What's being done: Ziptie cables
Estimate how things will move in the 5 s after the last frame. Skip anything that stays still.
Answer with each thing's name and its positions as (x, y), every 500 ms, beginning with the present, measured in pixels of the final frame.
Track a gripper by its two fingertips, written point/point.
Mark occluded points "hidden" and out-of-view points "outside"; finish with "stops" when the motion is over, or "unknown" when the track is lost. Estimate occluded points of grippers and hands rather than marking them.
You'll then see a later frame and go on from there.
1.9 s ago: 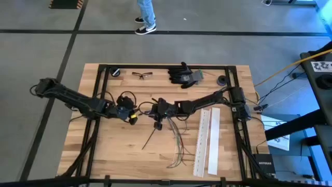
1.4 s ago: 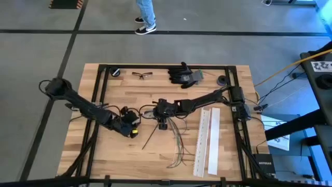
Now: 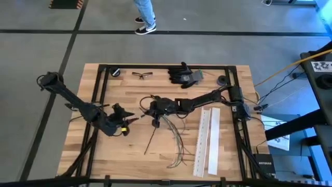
left gripper: (139, 118)/(135, 114) (142, 115)/(138, 112) (145, 114)/(142, 110) (147, 114)/(145, 111) (147, 114)/(146, 113) (147, 115)/(146, 114) (147, 115)/(146, 114) (147, 115)/(146, 114) (147, 118)/(146, 117) (145, 118)/(145, 117) (144, 120)/(143, 119)
right gripper: (141, 117)/(140, 108) (141, 113)/(140, 109) (141, 111)/(140, 110) (142, 111)/(142, 109) (144, 110)/(145, 106) (142, 111)/(141, 106) (140, 109)/(139, 106) (138, 109)/(137, 107) (140, 97)/(140, 96) (142, 101)/(141, 99) (143, 105)/(143, 103)

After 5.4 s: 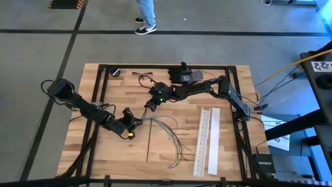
left gripper: (143, 123)/(143, 121) (143, 123)/(143, 121) (143, 123)/(143, 121) (140, 123)/(140, 118) (142, 121)/(140, 114) (142, 121)/(140, 114) (142, 122)/(140, 117) (144, 122)/(142, 115) (146, 116)/(144, 110) (145, 115)/(144, 110) (147, 118)/(147, 115)
right gripper: (145, 107)/(144, 106) (145, 111)/(144, 110) (145, 116)/(144, 114) (144, 106)/(143, 105) (152, 105)/(151, 104) (152, 112)/(151, 111) (148, 114)/(147, 112) (147, 110)/(146, 108) (144, 107)/(143, 105) stops

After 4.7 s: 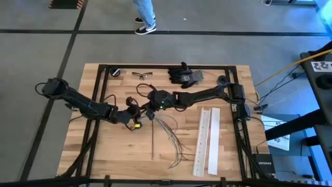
black zip tie: (152, 130) (153, 136) (155, 140) stops
left gripper: (145, 115)/(144, 111) (149, 120)/(149, 117) (153, 123)/(153, 121) (153, 122)/(152, 121) (153, 122)/(152, 121) stops
right gripper: (142, 109)/(141, 107) (142, 105)/(141, 104) (146, 104)/(145, 102) (161, 109)/(159, 106) (157, 114)/(155, 111) (154, 119)/(152, 116) (152, 122)/(150, 119) (154, 123)/(153, 118) (156, 123)/(156, 117) (155, 124)/(154, 118) (152, 124)/(151, 121)

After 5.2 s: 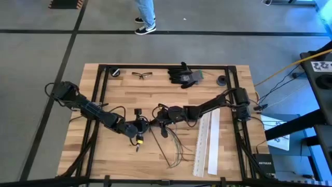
left gripper: (152, 125)/(151, 123) (152, 124)/(151, 123) (152, 125)/(151, 123) (152, 126)/(151, 124) (152, 126)/(151, 125) (151, 126)/(151, 124) (151, 126)/(151, 124) (154, 127)/(153, 126) (154, 131)/(154, 129) stops
right gripper: (150, 125)/(149, 122) (152, 124)/(150, 118) (154, 123)/(153, 115) (158, 122)/(157, 117) (154, 124)/(152, 119) (153, 126)/(151, 122) (151, 124)/(150, 122) (154, 121)/(152, 113) (159, 95)/(164, 91) (165, 105)/(168, 93) (160, 128)/(160, 123)

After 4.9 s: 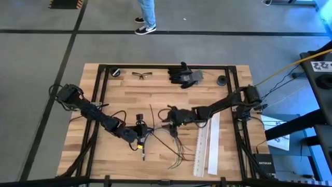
black zip tie: (160, 137) (158, 139) (155, 141) (153, 141) (157, 139) (159, 138) (159, 138) (158, 139) stops
left gripper: (154, 130)/(154, 129) (152, 134)/(151, 132) (149, 135)/(148, 133) (147, 135)/(146, 133) (146, 135)/(145, 132) (146, 138)/(145, 132) stops
right gripper: (162, 127)/(162, 121) (154, 135)/(154, 130) (148, 136)/(148, 131) (146, 136)/(145, 132) (148, 135)/(148, 130) (149, 135)/(149, 130) (149, 135)/(149, 130) (149, 135)/(148, 130) (148, 135)/(148, 130) (151, 133)/(150, 127) (155, 131)/(153, 123)

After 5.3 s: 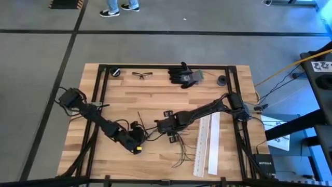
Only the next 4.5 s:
left gripper: (148, 137)/(147, 133) (148, 138)/(146, 133) (143, 137)/(141, 129) (139, 133)/(137, 127) (137, 131)/(135, 125) (137, 130)/(136, 124) (138, 128)/(136, 124) (138, 127)/(136, 123) (139, 125)/(137, 122) (143, 123)/(141, 121)
right gripper: (157, 130)/(155, 121) (153, 130)/(150, 120) (153, 128)/(149, 117) (152, 126)/(148, 115) (151, 125)/(147, 114) (148, 127)/(145, 109) (149, 125)/(146, 106) (149, 124)/(146, 103) stops

